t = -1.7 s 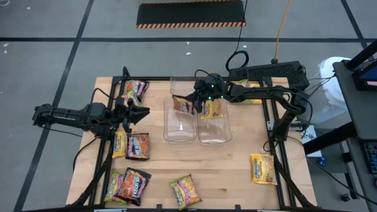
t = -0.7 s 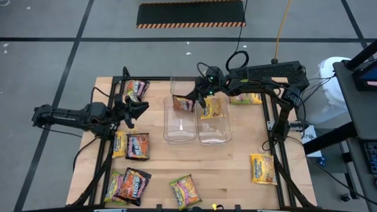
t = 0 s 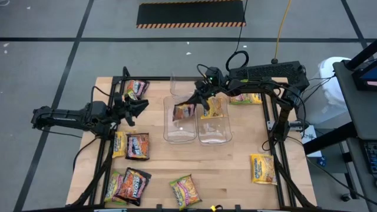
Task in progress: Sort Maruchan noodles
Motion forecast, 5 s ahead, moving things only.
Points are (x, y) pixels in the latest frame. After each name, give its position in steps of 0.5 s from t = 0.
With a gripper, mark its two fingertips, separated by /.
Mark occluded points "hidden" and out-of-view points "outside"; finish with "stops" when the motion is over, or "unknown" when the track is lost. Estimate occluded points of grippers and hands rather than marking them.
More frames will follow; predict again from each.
black and orange noodle packet: (184, 112) (183, 110) (182, 106) (182, 104) stops
robot's left gripper: (148, 101)/(149, 103) (148, 101)/(149, 103) (148, 100)/(149, 103) (148, 100)/(149, 103) (148, 100)/(149, 103) (148, 100)/(149, 103) (150, 106)/(150, 109) (150, 119)/(149, 122) (148, 129)/(146, 132) stops
robot's right gripper: (186, 102)/(186, 102) (186, 106)/(186, 106) (182, 100)/(182, 100) (182, 95)/(182, 95) (182, 94)/(182, 94) (181, 87)/(181, 84) (198, 106)/(197, 102) (199, 160)/(198, 157) (193, 179)/(192, 176) (189, 173)/(188, 170) (188, 176)/(187, 173)

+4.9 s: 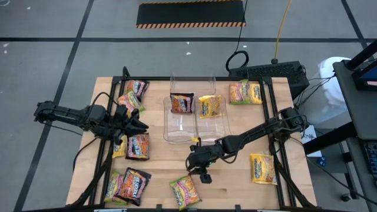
green and pink noodle packet: (186, 192) (186, 192) (186, 192) (185, 192) (184, 192) (183, 188) (182, 178) (183, 162) (184, 145) (185, 129) (189, 108)
robot's right gripper: (188, 175)/(187, 172) (184, 180)/(183, 176) (187, 179)/(186, 175) (187, 179)/(186, 176) (187, 177)/(187, 177) (183, 173)/(183, 173) (184, 168)/(184, 168) (186, 155)/(186, 155) (187, 141)/(187, 141) (186, 126)/(186, 126) (193, 98)/(193, 98)

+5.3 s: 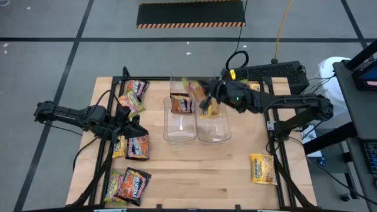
green and pink noodle packet: (194, 91) (203, 73) (202, 72) (203, 77) (205, 80) (208, 82) stops
robot's right gripper: (198, 80)/(198, 80) (202, 62)/(202, 62) (198, 63)/(198, 63) (195, 71)/(195, 71) (206, 70)/(206, 70) (210, 78)/(210, 78) (210, 81)/(210, 81) (210, 81)/(211, 81) (212, 77)/(216, 76) (218, 67)/(222, 66) (228, 82)/(231, 79)

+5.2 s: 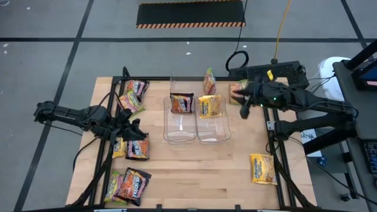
robot's left gripper: (146, 138)/(144, 139) (146, 138)/(144, 139) (146, 138)/(144, 140) (142, 149)/(141, 149) (125, 168)/(125, 168) (131, 156)/(131, 156) (118, 140)/(118, 140) (121, 144)/(121, 144) (122, 152)/(122, 153) (124, 151)/(124, 154) (125, 156)/(125, 159)
robot's right gripper: (231, 97)/(233, 93) (244, 132)/(245, 128) (249, 148)/(250, 144) (247, 149)/(247, 146) (247, 149)/(247, 145) (246, 147)/(246, 143) (244, 147)/(244, 143) (244, 147)/(244, 143) (243, 147)/(243, 143) (241, 147)/(240, 143) (239, 147)/(239, 143)

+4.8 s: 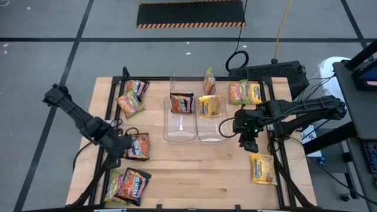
black and orange noodle packet: (137, 147) (137, 147) (137, 147) (137, 147) (137, 147) (139, 147) (139, 148) (140, 150) (142, 151) (144, 151) (146, 155)
robot's left gripper: (124, 155)/(124, 158) (125, 159)/(125, 163) (127, 159)/(127, 162) (125, 157)/(125, 161) (128, 158)/(128, 162) (128, 157)/(128, 161) (126, 155)/(127, 158) (125, 157)/(125, 157) (129, 158)/(129, 158) (133, 151)/(133, 151) (139, 146)/(139, 146)
robot's right gripper: (240, 147)/(239, 143) (239, 147)/(239, 143) (239, 147)/(239, 143) (239, 146)/(239, 142) (239, 146)/(239, 142) (239, 146)/(239, 142) (239, 146)/(239, 142) (238, 146)/(237, 142) (236, 146)/(235, 142) (229, 145)/(229, 143) (219, 144)/(218, 142)

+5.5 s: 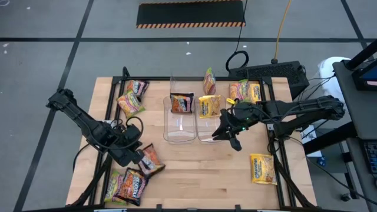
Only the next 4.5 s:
black and orange noodle packet: (149, 161) (151, 163) (151, 163) (151, 163) (151, 163) (151, 163) (151, 163) (154, 167) (158, 171) (158, 171)
robot's left gripper: (142, 144)/(142, 144) (141, 145)/(141, 145) (137, 144)/(137, 144) (132, 149)/(133, 150) (137, 153)/(137, 153) (144, 160)/(144, 160) (148, 159)/(148, 159) (155, 161)/(155, 161) (163, 171)/(163, 171) (168, 171)/(168, 171)
robot's right gripper: (213, 140)/(212, 137) (203, 146)/(203, 143) (187, 155)/(186, 153) (184, 155)/(183, 152) stops

